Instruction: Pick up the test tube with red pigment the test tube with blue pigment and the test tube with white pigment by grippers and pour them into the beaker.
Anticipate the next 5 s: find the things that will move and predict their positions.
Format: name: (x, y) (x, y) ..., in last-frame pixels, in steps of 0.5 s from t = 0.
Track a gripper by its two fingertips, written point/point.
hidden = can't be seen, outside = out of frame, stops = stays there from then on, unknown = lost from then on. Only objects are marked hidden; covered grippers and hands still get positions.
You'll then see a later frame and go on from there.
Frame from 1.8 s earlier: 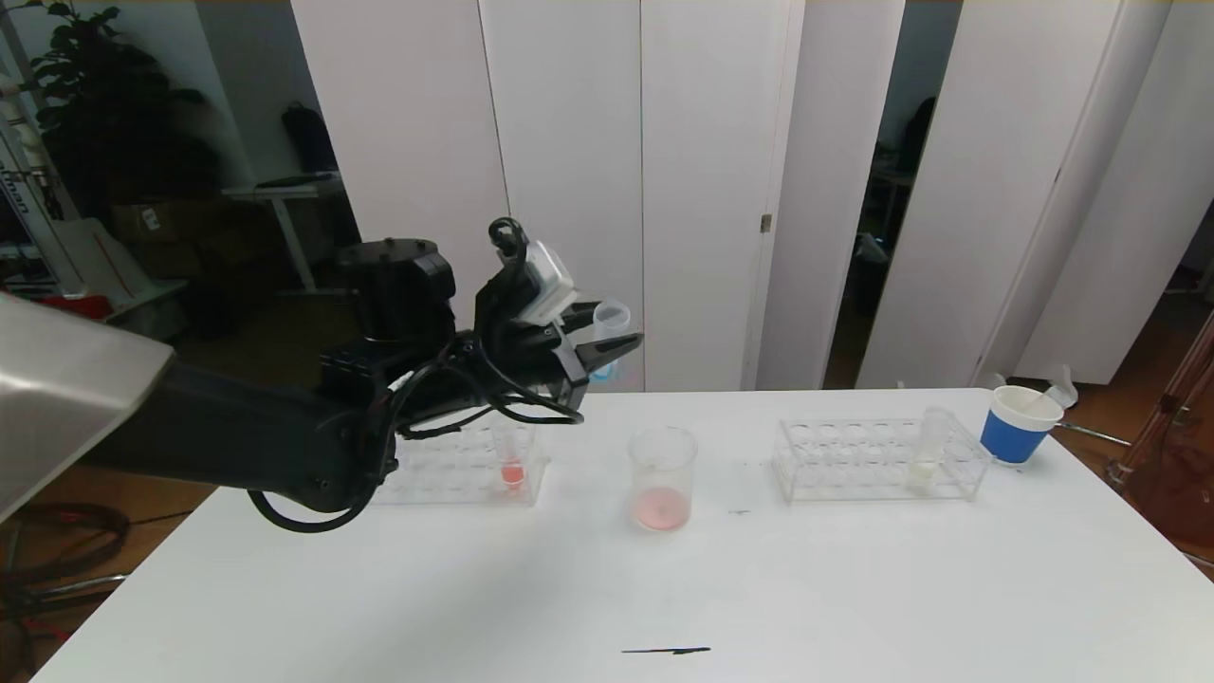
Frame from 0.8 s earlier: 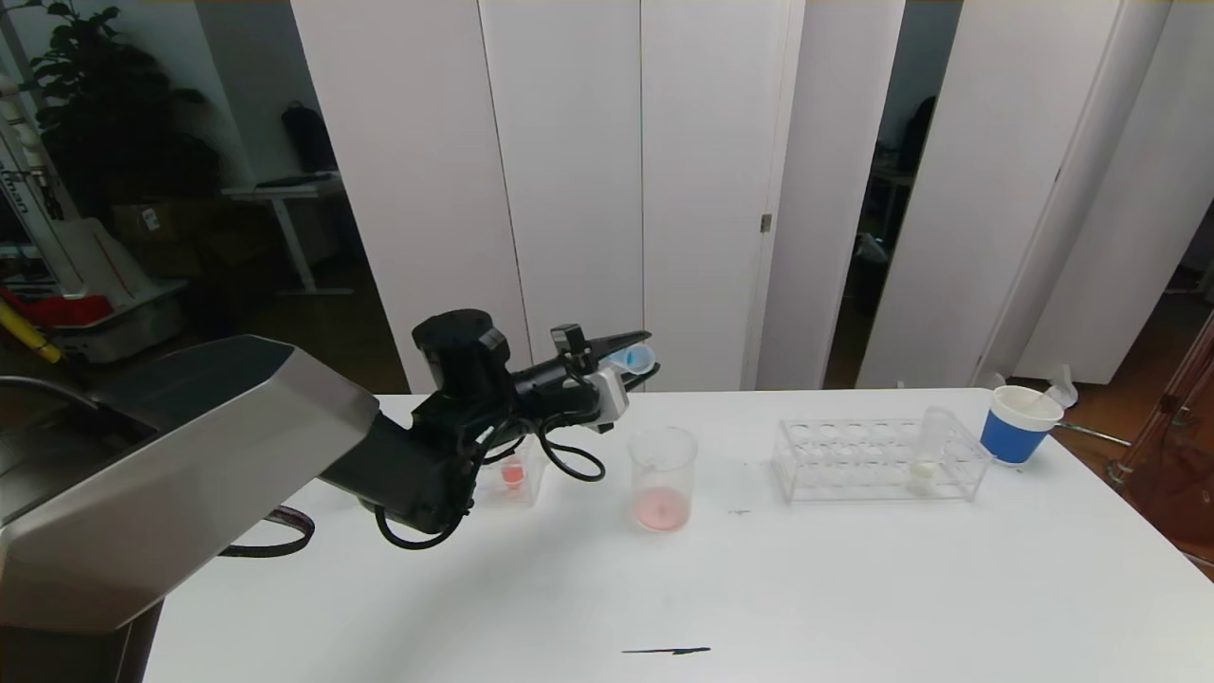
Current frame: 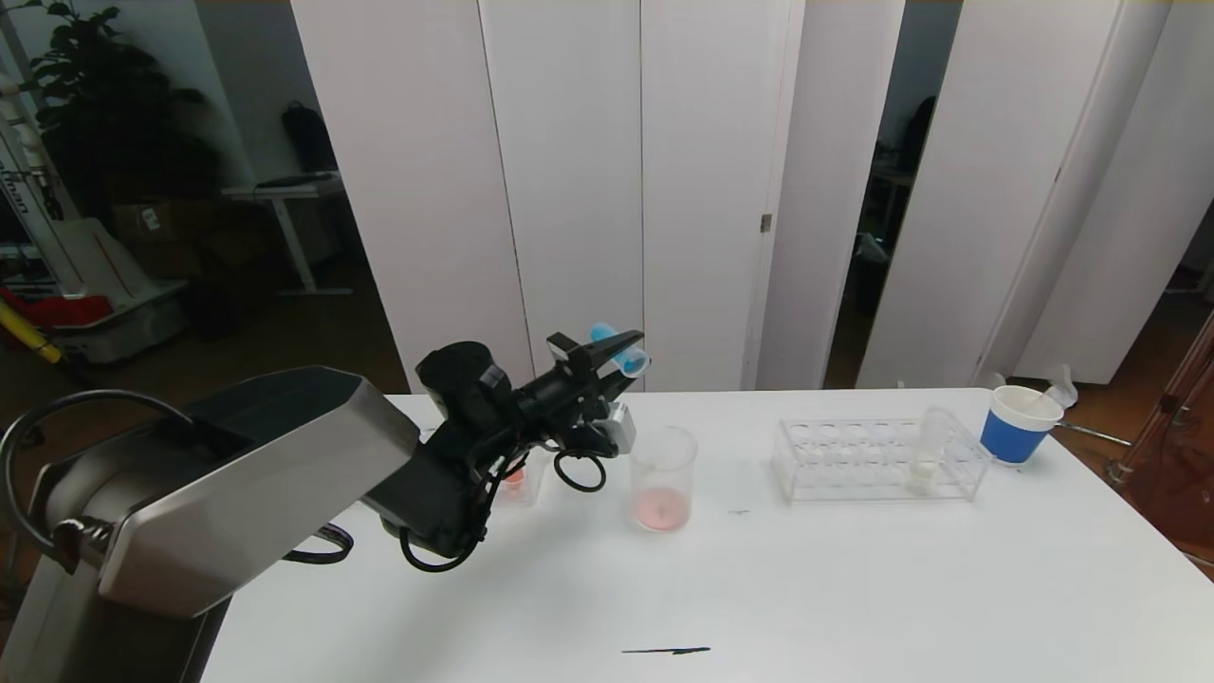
test tube with blue pigment: (620, 349) (621, 351) (622, 352) (621, 346) (620, 336) (619, 331) (618, 329) (609, 311) hidden (520, 300) (486, 294)
black robot gripper: (645, 334)/(643, 366) (648, 336)/(645, 368) (651, 337)/(647, 370) (650, 331)/(646, 363) (649, 323)/(645, 355) (649, 318)/(643, 351) (647, 315)/(643, 350) (635, 292)/(636, 328) (587, 265)/(605, 295) (529, 261)/(562, 273) (466, 252)/(502, 252)

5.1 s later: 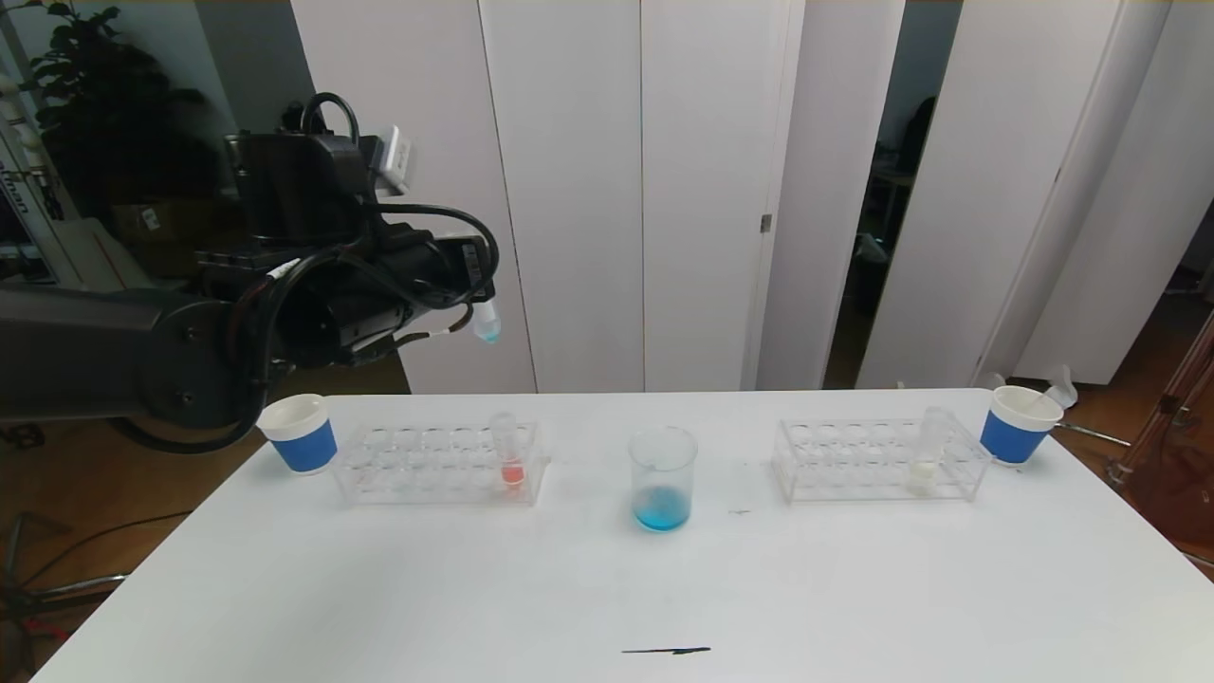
test tube with blue pigment: (478, 292) (316, 260) (268, 311) (264, 364) (289, 403) (304, 421) stops
black robot gripper: (455, 249)/(491, 249) (306, 231)/(341, 229) (262, 287)/(298, 285) (261, 342)/(295, 341) (286, 377)/(320, 378) (285, 387)/(337, 388) (268, 380)/(334, 378) (246, 349)/(319, 346) (243, 299)/(325, 297) (173, 300)/(265, 295) outside

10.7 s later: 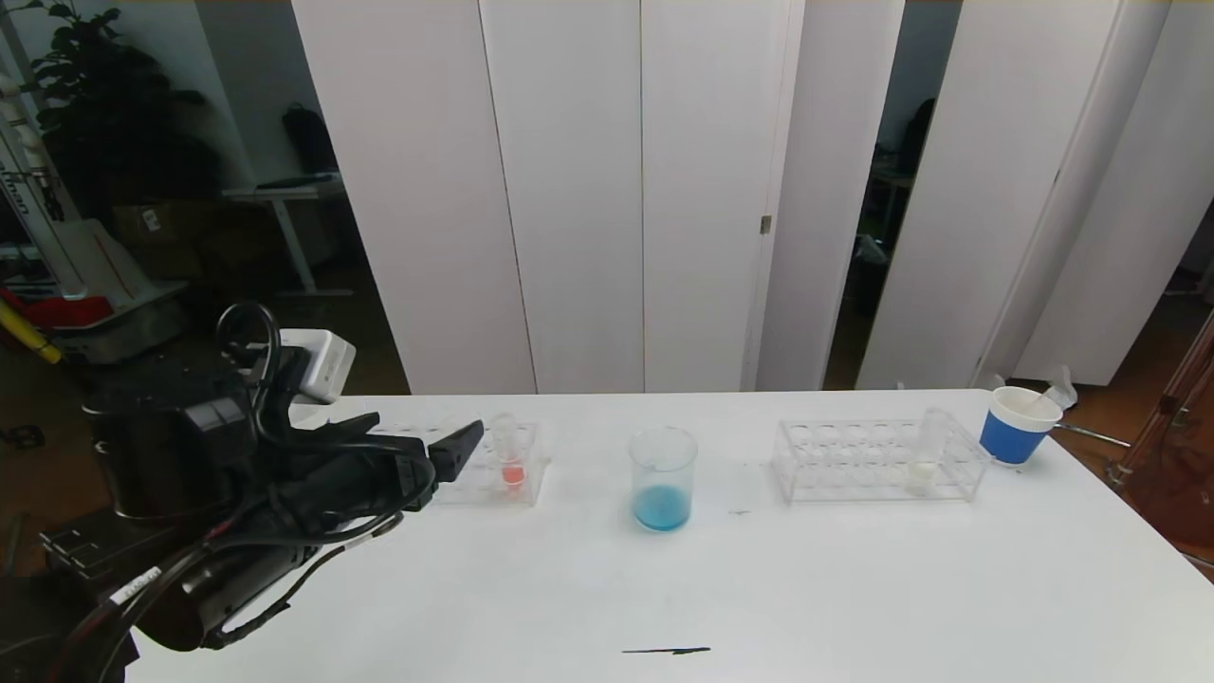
test tube with red pigment: (508, 453) (508, 453) (508, 453) (508, 453) (508, 453) (507, 453) (505, 453) (504, 453) (503, 452) (498, 437) (488, 407)
black robot gripper: (377, 415)/(482, 423) (420, 447)/(519, 452) (447, 449)/(538, 449) (469, 432)/(546, 432) (478, 423)/(534, 421) (481, 424)/(528, 422) (484, 425)/(523, 423) (485, 424)/(520, 423) (484, 423)/(520, 421) (475, 407)/(509, 403) (467, 378)/(502, 376)

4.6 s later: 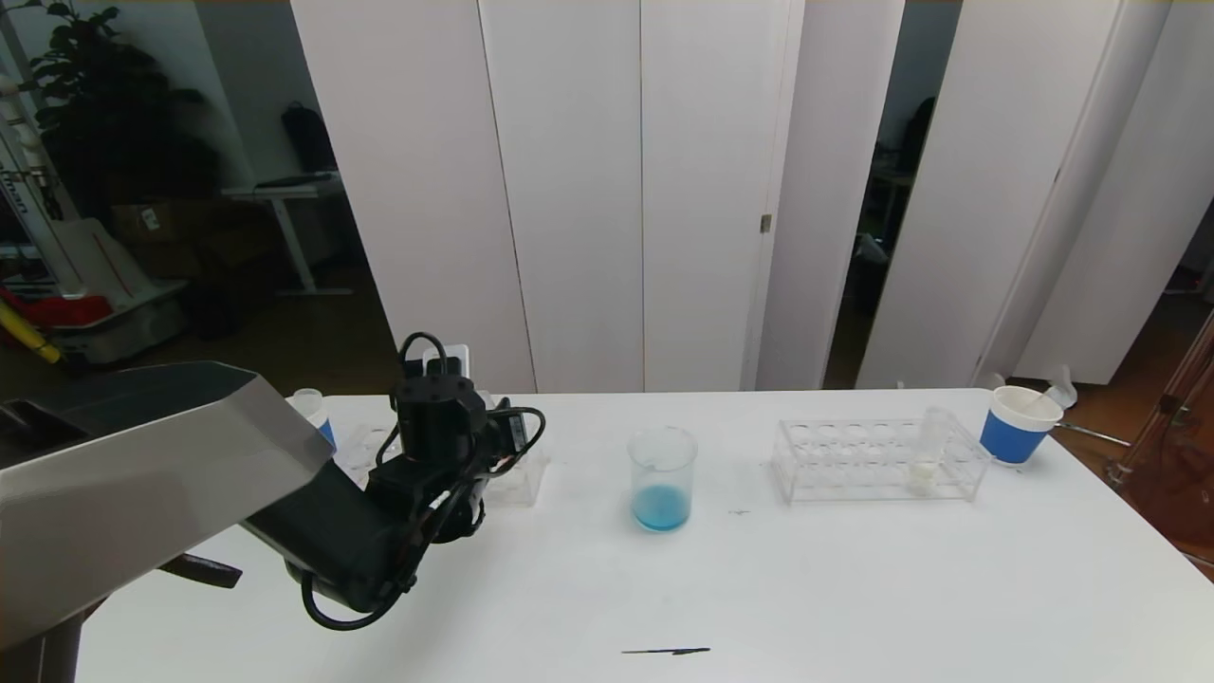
test tube with red pigment: (497, 433) (486, 401) (502, 351) (545, 332) (580, 338) (596, 347) (611, 368) (624, 381) stops
black robot gripper: (472, 402)/(506, 398) (465, 372)/(501, 370) (492, 320)/(533, 322) (546, 293)/(589, 307) (588, 297)/(622, 322) (611, 314)/(628, 346) (630, 339)/(643, 369) (647, 355)/(655, 383) stops

